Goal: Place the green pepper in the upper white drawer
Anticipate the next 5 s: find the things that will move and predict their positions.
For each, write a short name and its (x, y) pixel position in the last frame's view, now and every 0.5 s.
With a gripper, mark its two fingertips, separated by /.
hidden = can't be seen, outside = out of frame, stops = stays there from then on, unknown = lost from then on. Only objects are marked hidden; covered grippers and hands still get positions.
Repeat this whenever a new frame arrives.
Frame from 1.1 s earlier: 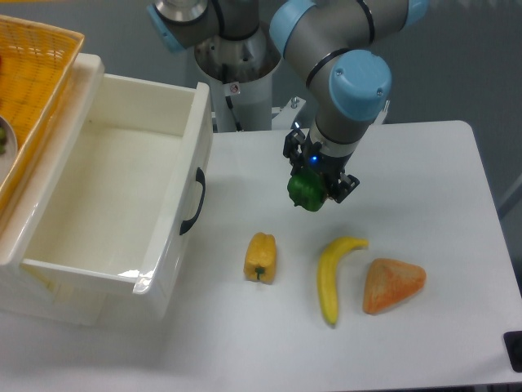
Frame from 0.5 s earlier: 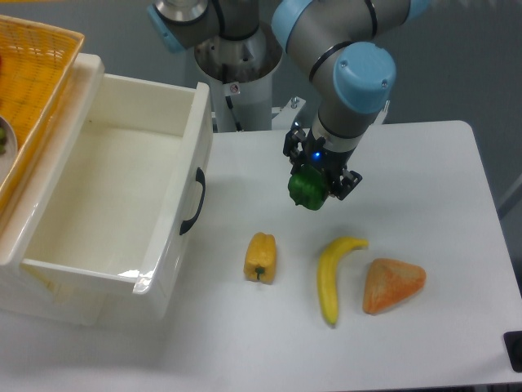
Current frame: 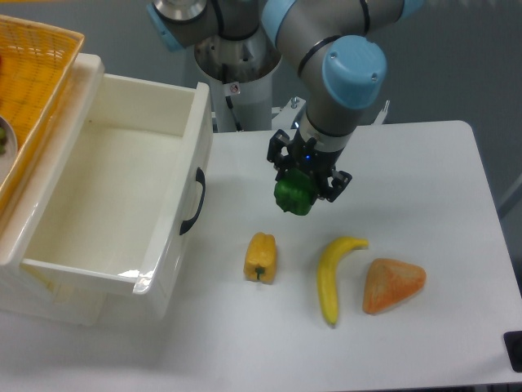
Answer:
green bell pepper: (294, 193) (272, 184) (257, 168) (231, 157) (195, 147) (170, 149) (152, 153) (92, 202) (53, 236) (51, 241) (51, 243)
gripper: (306, 197)/(285, 184) (282, 190)/(260, 177) (270, 173)/(245, 163) (253, 158)/(225, 148) (215, 148)/(186, 136) (179, 152)/(151, 139) (170, 159)/(135, 141) (164, 164)/(115, 137) (188, 169)/(136, 141) (242, 162)/(190, 140) (289, 151)/(235, 136)

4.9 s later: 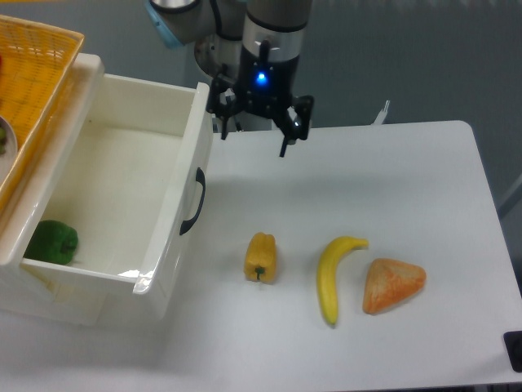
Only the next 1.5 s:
gripper: (280, 154)/(227, 138) (318, 147)/(266, 135) (339, 152)/(289, 136) (351, 167)/(303, 151)

